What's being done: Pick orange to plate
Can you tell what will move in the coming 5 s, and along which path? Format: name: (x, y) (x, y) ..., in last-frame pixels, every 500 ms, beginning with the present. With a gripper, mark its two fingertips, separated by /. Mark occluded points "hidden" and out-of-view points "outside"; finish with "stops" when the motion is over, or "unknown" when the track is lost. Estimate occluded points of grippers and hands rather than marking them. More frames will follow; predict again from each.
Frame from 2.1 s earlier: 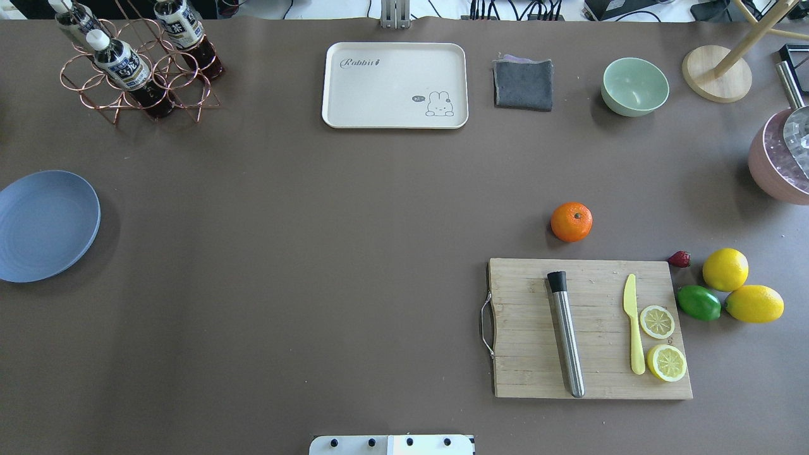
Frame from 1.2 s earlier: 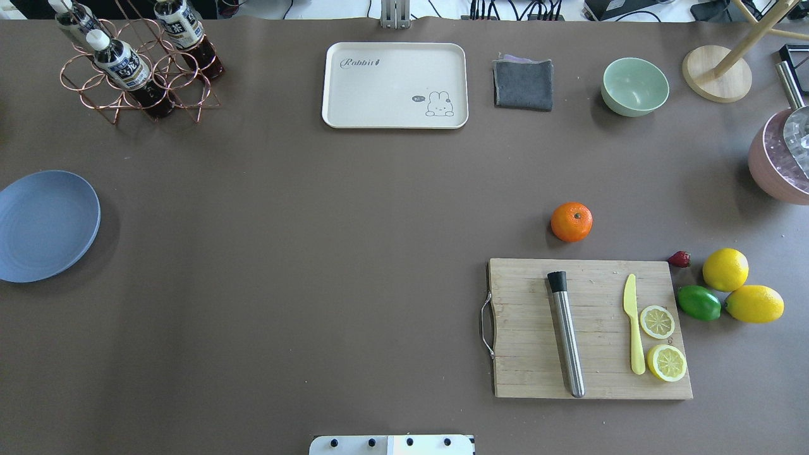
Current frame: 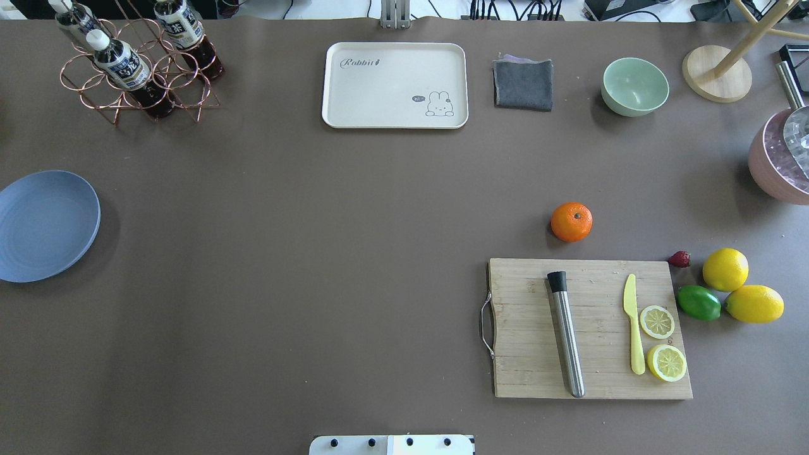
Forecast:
robot's left gripper: outside outside outside outside outside outside outside outside outside outside outside/(7, 219)

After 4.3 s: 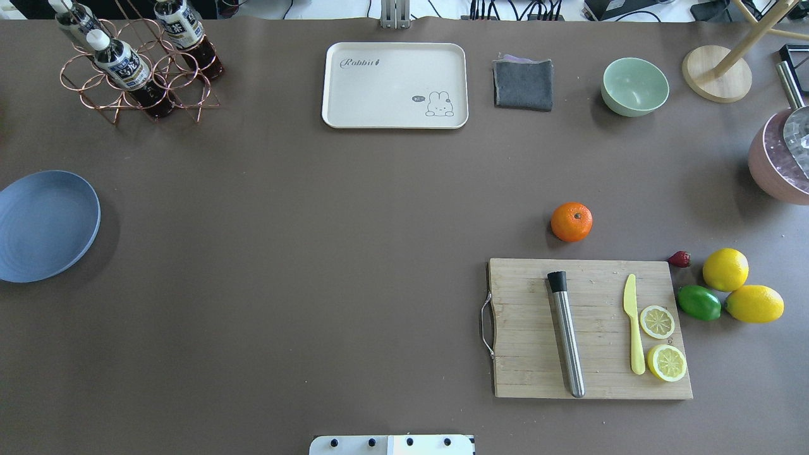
blue plate: (39, 226) (39, 226) (43, 225) (62, 217) (126, 190) (250, 203) (355, 234) (383, 259) (400, 276) stops
orange: (571, 221) (571, 221) (571, 221) (571, 221) (571, 221) (571, 221) (571, 221) (571, 221) (571, 221) (570, 220) (547, 226)
robot's left gripper: outside outside/(3, 219) outside/(5, 218) (3, 210)/(5, 210) (61, 190)/(62, 190) (188, 213)/(189, 213) (293, 249)/(295, 249) (341, 289)/(343, 288) stops
robot's right gripper: outside outside outside outside (781, 185)/outside (666, 175)/(711, 174) (577, 201)/(622, 199) (557, 225)/(601, 221) (548, 232)/(590, 226) (548, 228)/(588, 223) (547, 220)/(583, 216)

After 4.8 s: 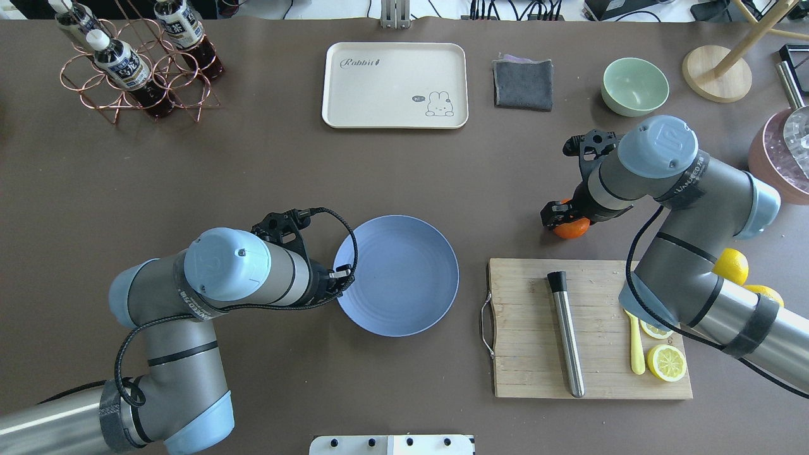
orange: (570, 219) (510, 237) (451, 255) (404, 270) (399, 277) stops
robot's left gripper: (337, 291)/(339, 290) (318, 284)/(349, 272) (264, 259)/(309, 242) (244, 246)/(289, 231) (242, 246)/(287, 230) (242, 247)/(287, 231) (217, 225)/(262, 210) (72, 194)/(118, 190) outside outside outside
robot's right gripper: (550, 225)/(586, 220) (518, 207)/(555, 205) (418, 245)/(458, 245) (375, 282)/(415, 281) (376, 283)/(415, 283) (373, 279)/(420, 278) (401, 237)/(450, 239) (568, 173)/(617, 167) (775, 160)/outside outside outside

